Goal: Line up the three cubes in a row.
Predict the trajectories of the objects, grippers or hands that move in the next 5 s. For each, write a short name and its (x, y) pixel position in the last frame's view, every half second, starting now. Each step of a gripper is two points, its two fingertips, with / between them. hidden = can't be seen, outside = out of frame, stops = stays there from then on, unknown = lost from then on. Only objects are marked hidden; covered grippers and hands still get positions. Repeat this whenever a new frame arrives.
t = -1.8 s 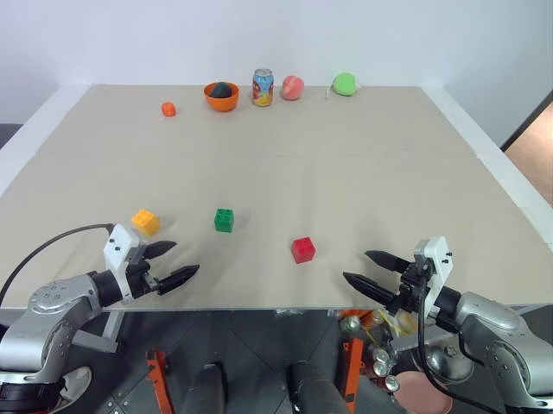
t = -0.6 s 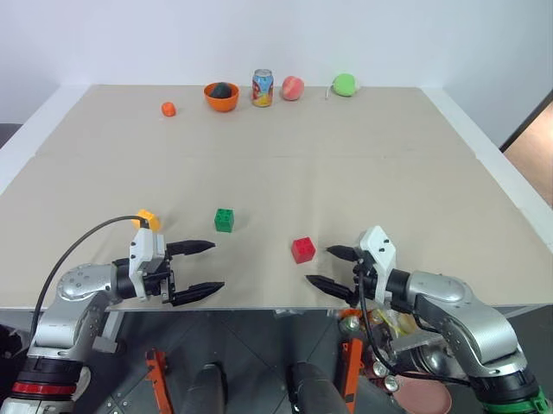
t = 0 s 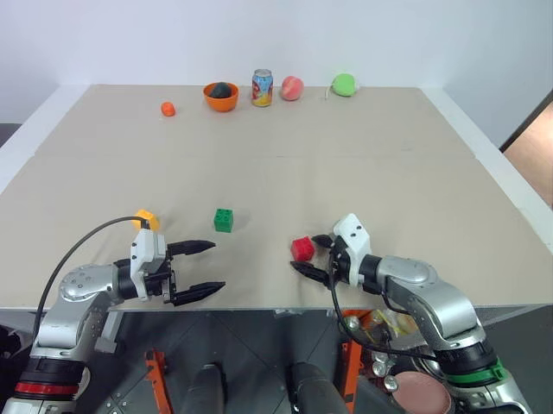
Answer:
red cube block: (303, 250) (303, 250) (299, 247) (311, 239) (345, 235) (337, 239) (333, 243) stops
left gripper: (216, 245)/(226, 283) (215, 243)/(226, 281) (214, 242)/(226, 280) (217, 243)/(228, 281) (228, 239)/(233, 282) (226, 247)/(229, 290) (223, 251)/(225, 293) (217, 250)/(224, 288) (204, 236)/(221, 264) (208, 221)/(233, 239) (217, 216)/(239, 229)
right gripper: (311, 238)/(290, 262) (311, 241)/(291, 264) (307, 244)/(292, 262) (321, 241)/(310, 254) (354, 233)/(346, 249) (347, 236)/(341, 252) (346, 234)/(342, 254) (362, 215)/(364, 248) (351, 203)/(348, 240) (333, 200)/(323, 238) (331, 201)/(319, 241)

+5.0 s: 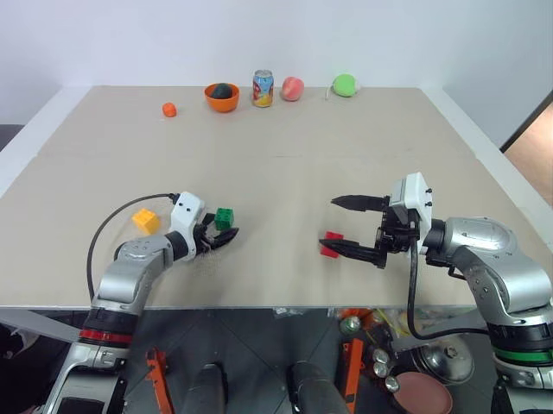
green cube block: (224, 220) (230, 213) (282, 225) (292, 236) (293, 240) (291, 239) (290, 238) (289, 241) stops
left gripper: (217, 216)/(239, 229) (221, 215)/(236, 223) (273, 220)/(281, 239) (284, 229)/(288, 248) (286, 232)/(289, 251) (284, 232)/(286, 250) (283, 232)/(287, 249) (282, 235)/(285, 252) (282, 233)/(283, 258) (272, 231)/(273, 259) (236, 215)/(249, 239)
right gripper: (331, 201)/(319, 241) (331, 201)/(319, 240) (356, 200)/(341, 240) (368, 208)/(347, 247) (370, 210)/(348, 248) (368, 208)/(346, 245) (369, 204)/(347, 242) (368, 205)/(346, 243) (365, 205)/(344, 244) (361, 201)/(340, 240) (341, 190)/(322, 229)

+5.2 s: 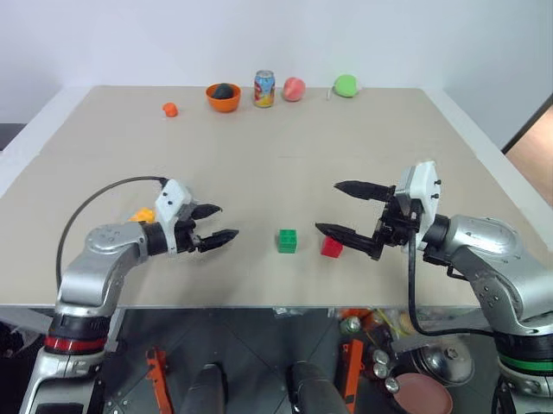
yellow cube block: (146, 222) (146, 222) (146, 222) (147, 221) (148, 221) (149, 219) (185, 225) (221, 231) (250, 238) (238, 242) (245, 234)
left gripper: (221, 209)/(239, 231) (145, 198)/(180, 202) (122, 196)/(157, 199) (130, 206)/(160, 210) (135, 216)/(161, 219) (137, 223)/(161, 225) (175, 225)/(193, 234) (213, 227)/(226, 242) (243, 231)/(252, 250) (232, 236)/(239, 254) (238, 228)/(246, 246)
right gripper: (334, 185)/(314, 224) (309, 204)/(298, 245) (305, 211)/(295, 253) (305, 212)/(294, 254) (303, 213)/(293, 256) (302, 214)/(291, 258) (317, 215)/(304, 258) (332, 217)/(317, 258) (343, 218)/(327, 258) stops

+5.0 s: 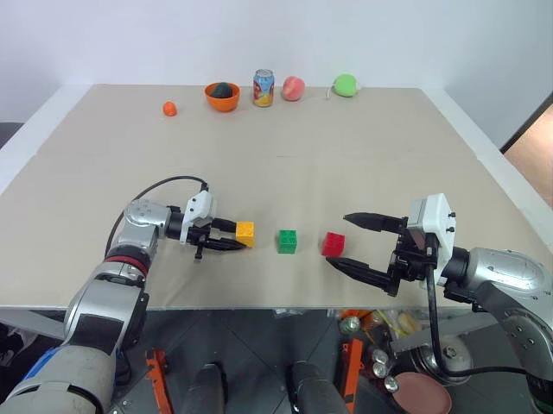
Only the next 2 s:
left gripper: (238, 228)/(246, 246) (237, 229)/(245, 247) (236, 230)/(243, 249) (230, 227)/(233, 254) (224, 225)/(222, 258)

